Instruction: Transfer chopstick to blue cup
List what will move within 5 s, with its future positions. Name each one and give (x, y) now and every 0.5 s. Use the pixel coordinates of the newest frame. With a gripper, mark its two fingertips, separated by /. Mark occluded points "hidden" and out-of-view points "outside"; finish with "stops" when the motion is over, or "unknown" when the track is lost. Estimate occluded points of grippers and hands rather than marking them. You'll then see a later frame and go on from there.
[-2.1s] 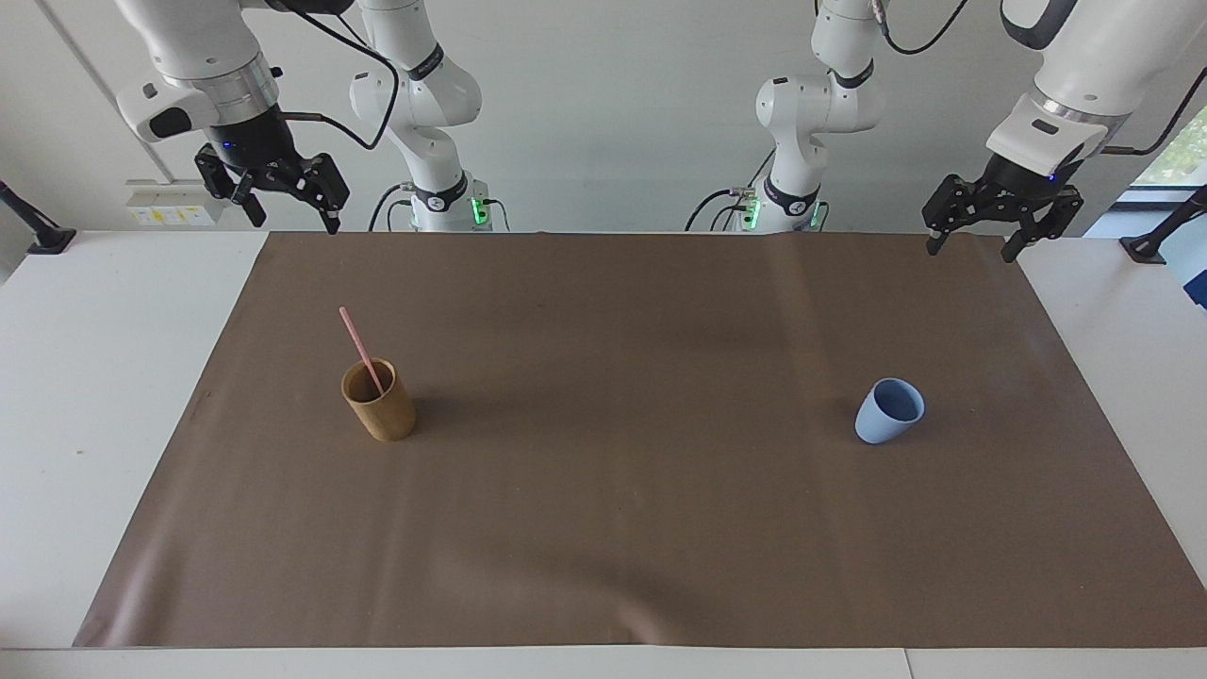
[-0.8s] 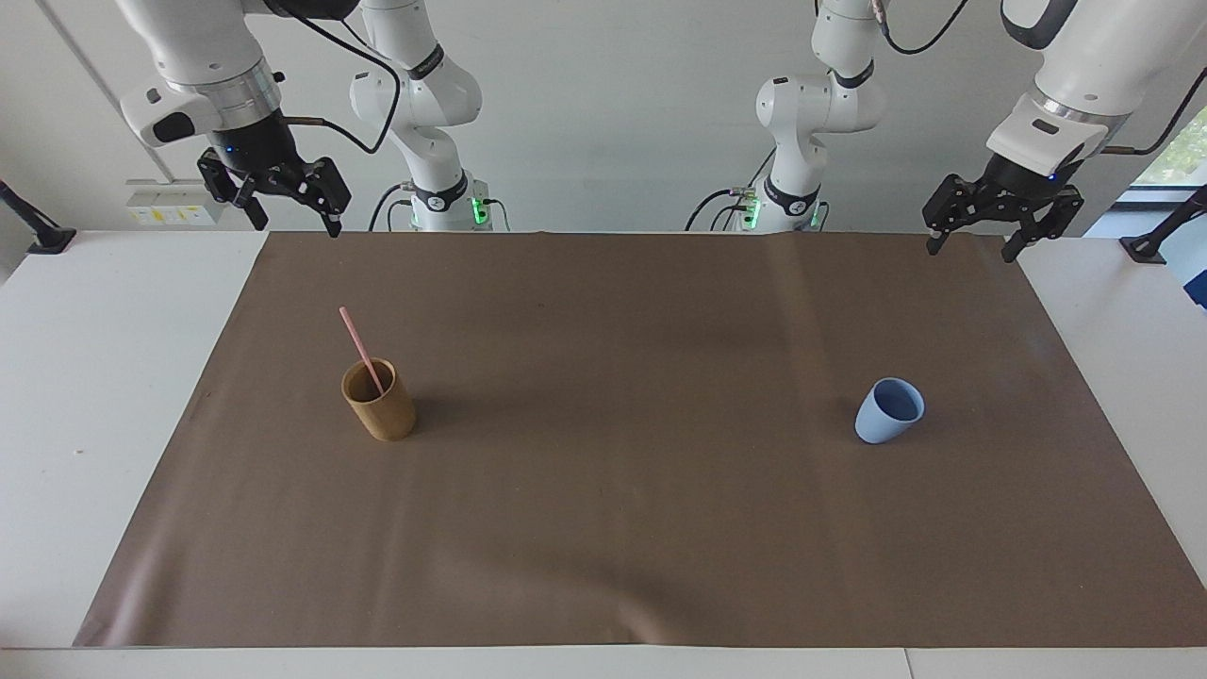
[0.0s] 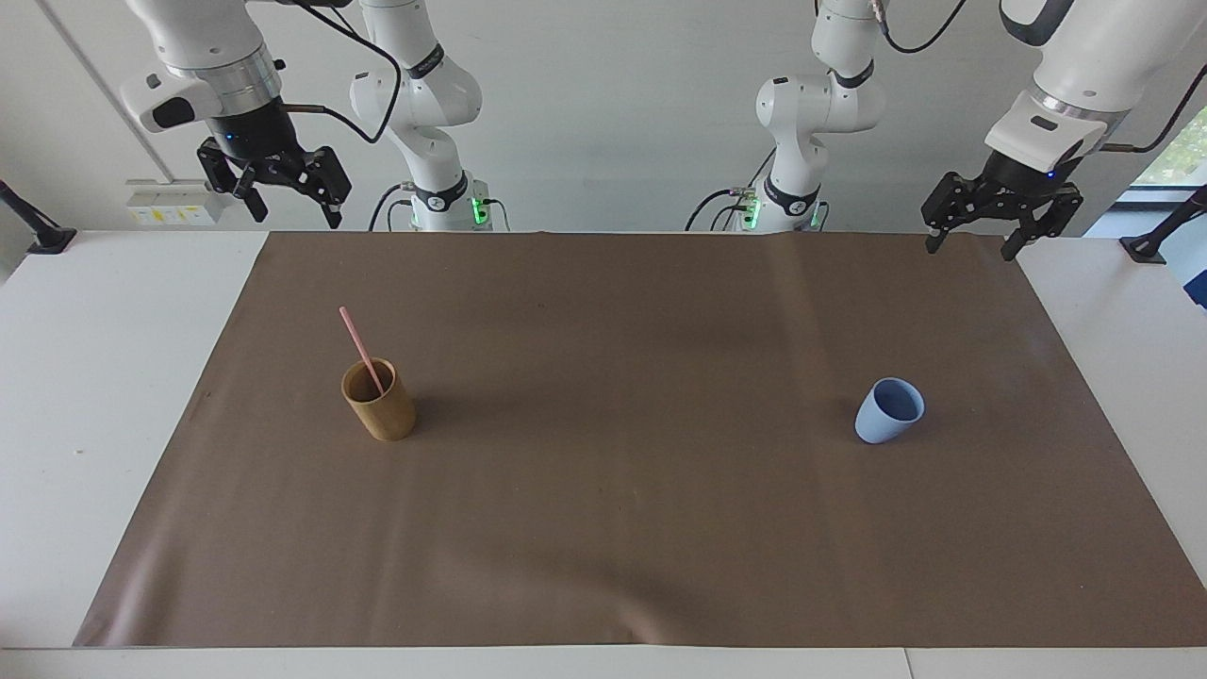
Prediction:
pink chopstick: (370, 368) (370, 368) (370, 368) (370, 368) (370, 368) (371, 368) (371, 367) (365, 354) (359, 323) (350, 279) (385, 257)
left gripper: (260, 221)/(336, 228) (284, 251)/(356, 258) (324, 316)/(394, 316) (313, 333)/(376, 313) (335, 328)/(372, 313) (345, 317)/(359, 311) (345, 314)/(354, 310) (339, 303)/(348, 299) (328, 269)/(338, 265) (318, 216)/(330, 213) (357, 191)/(370, 189)
right gripper: (930, 253)/(1007, 260) (935, 251)/(1011, 258) (943, 245)/(1016, 251) (941, 242)/(1015, 247) (941, 241)/(1015, 247) (941, 241)/(1015, 247) (940, 243)/(1011, 249) (926, 283)/(996, 288) (908, 351)/(972, 355) (896, 391)/(951, 396) (891, 400)/(924, 407)

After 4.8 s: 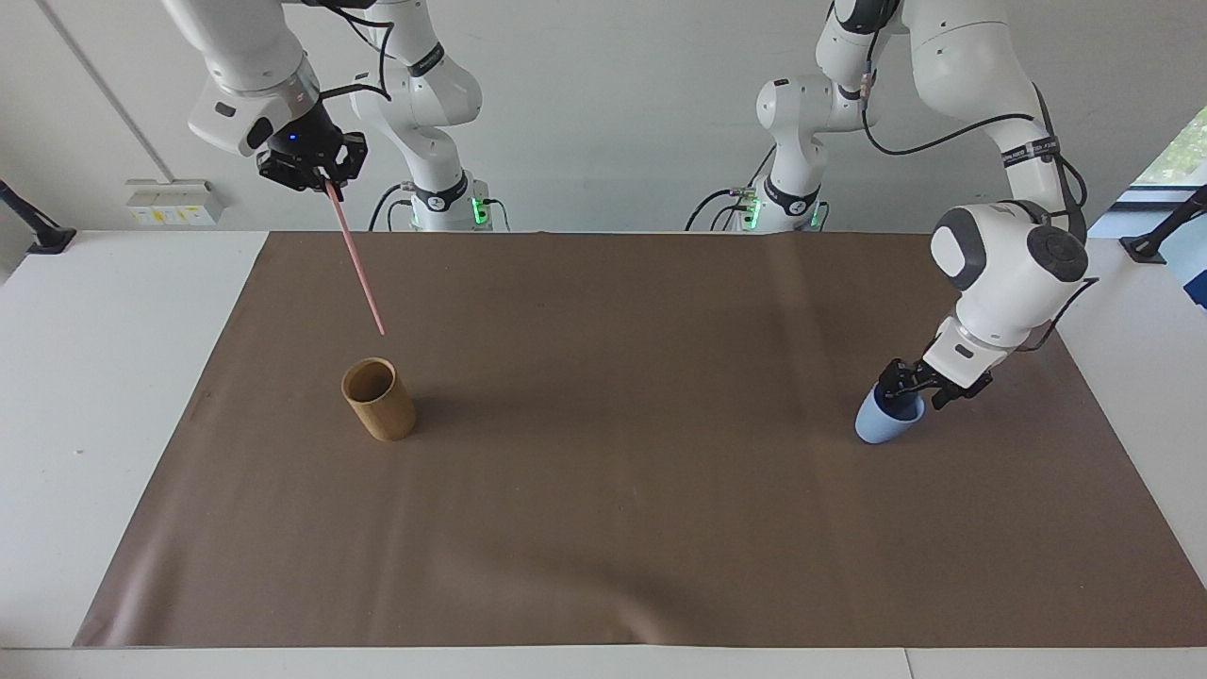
pink chopstick: (355, 257) (443, 257) (499, 277) (491, 281) (487, 281) (484, 265) (510, 243) (570, 232) (598, 255) (602, 276) (599, 291)
blue cup: (888, 411) (879, 406) (831, 376) (652, 344) (601, 340) stops
left gripper: (324, 191)/(338, 189) (420, 191)/(431, 189) (485, 216)/(497, 215) (479, 221)/(490, 219) (475, 223)/(487, 221) (472, 204)/(483, 202) (496, 180)/(508, 178) (557, 170)/(568, 168) (587, 196)/(599, 194) (592, 220)/(603, 218) (588, 238)/(609, 236)
right gripper: (890, 402)/(935, 409) (892, 398)/(902, 402) (844, 366)/(853, 370) (667, 335)/(676, 340) (617, 328)/(626, 334) (626, 317)/(664, 320) (692, 294)/(752, 298) (839, 251)/(906, 261) (928, 220)/(1000, 229) (937, 216)/(1011, 224) (939, 217)/(1015, 224)

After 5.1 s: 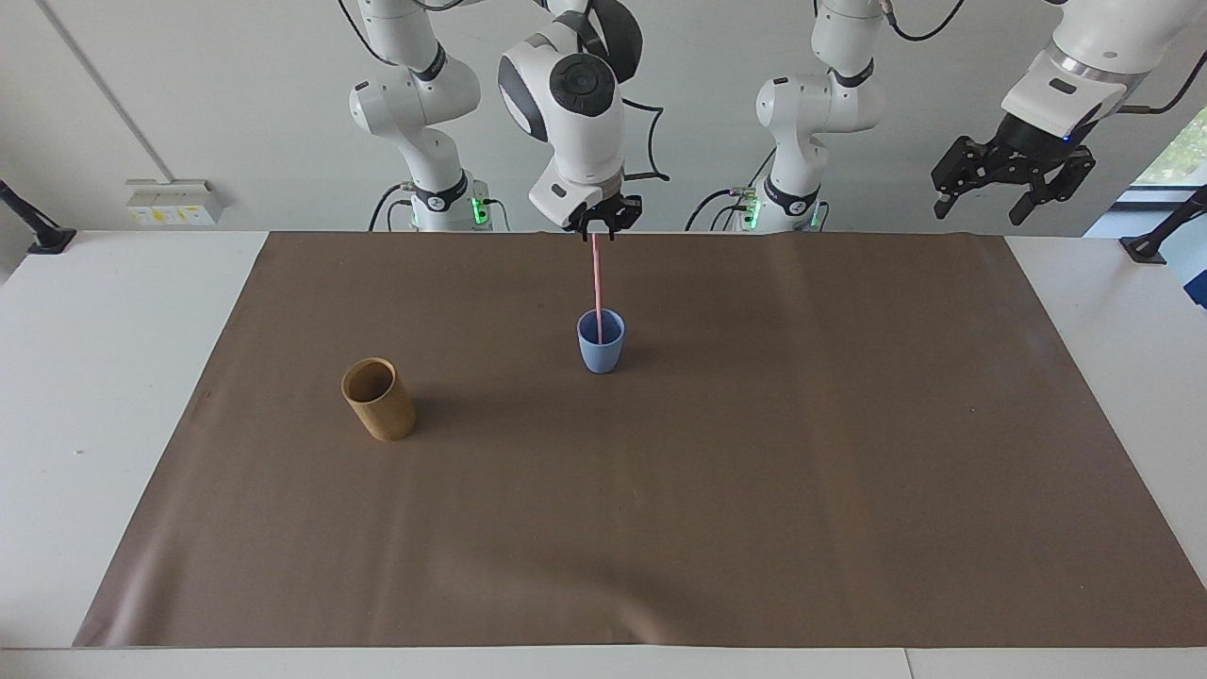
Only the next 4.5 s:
left gripper: (585, 241)/(613, 240) (538, 240)/(602, 238) (463, 241)/(535, 243) (424, 210)/(499, 213) (363, 190)/(439, 194) (297, 185)/(374, 189) (275, 213)/(346, 221) (252, 213)/(324, 219) (247, 218)/(323, 222) (261, 221)/(338, 223)

